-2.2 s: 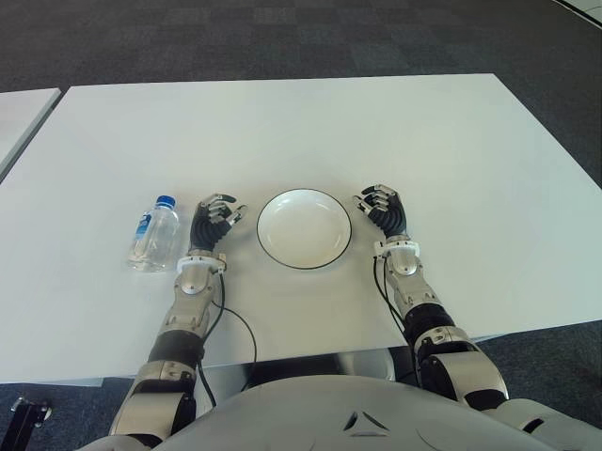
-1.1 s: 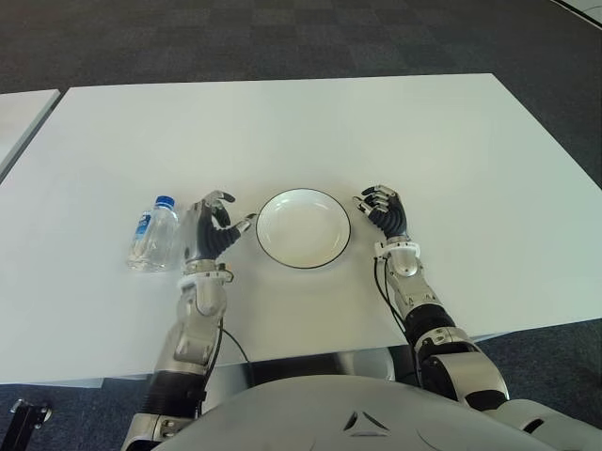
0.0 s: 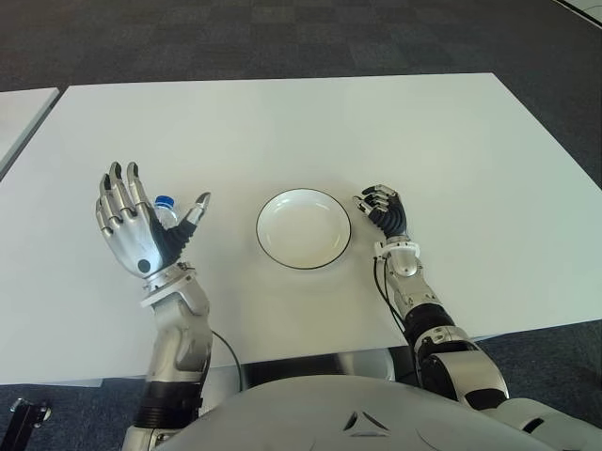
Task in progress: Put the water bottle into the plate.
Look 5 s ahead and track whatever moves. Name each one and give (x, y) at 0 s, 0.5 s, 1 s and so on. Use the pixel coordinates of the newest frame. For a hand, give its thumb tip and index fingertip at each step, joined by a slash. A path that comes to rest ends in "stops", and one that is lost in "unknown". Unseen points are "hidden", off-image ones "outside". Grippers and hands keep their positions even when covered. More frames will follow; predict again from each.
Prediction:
clear water bottle with blue cap: (154, 236) (154, 236) (155, 234) (158, 228) (161, 219) (163, 214) (164, 209) (175, 205) (178, 204) stops
left robot hand: (208, 194)/(133, 163) (199, 199)/(130, 181) (193, 206)/(132, 195) (194, 209)/(141, 197) (196, 202)/(146, 189) (197, 195)/(148, 184) (194, 195)/(145, 184) (198, 209)/(157, 194) (198, 213)/(159, 197) stops

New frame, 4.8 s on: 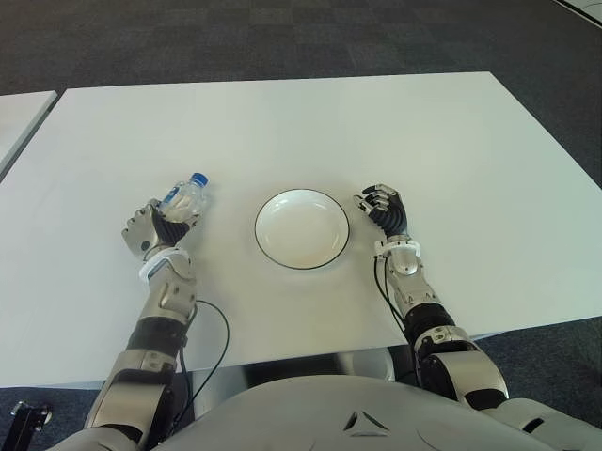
clear water bottle with blue cap: (180, 207) (181, 207) (190, 202) (198, 189) (217, 148) (244, 150) (281, 173) (302, 193) (309, 211) stops
left robot hand: (198, 216)/(159, 201) (198, 217)/(159, 202) (208, 215)/(168, 201) (217, 203)/(174, 189) (236, 169)/(195, 144) (260, 174)/(223, 142) (290, 197)/(263, 161) (306, 216)/(285, 178) (309, 234)/(293, 195) (306, 233)/(293, 194) (305, 232)/(294, 190)

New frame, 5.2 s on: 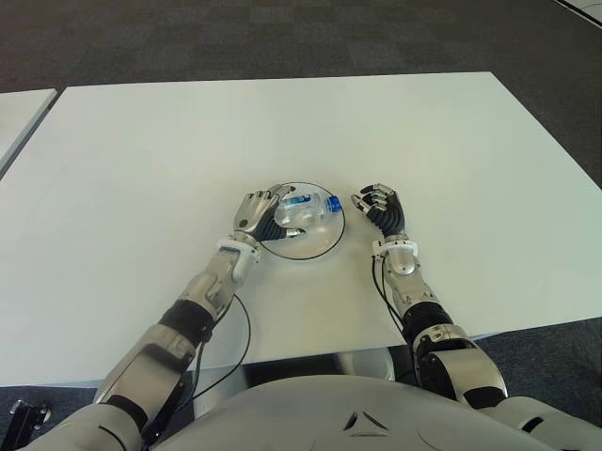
clear water bottle with blue cap: (305, 210) (301, 207) (297, 203) stops
left robot hand: (305, 231)/(294, 188) (302, 227)/(288, 176) (302, 217)/(278, 164) (304, 205)/(267, 151) (302, 197)/(256, 144) (289, 187)/(234, 136) (245, 172)/(202, 143) (219, 179)/(193, 165) (215, 194)/(202, 185) (219, 200)/(211, 193) (221, 200)/(214, 195)

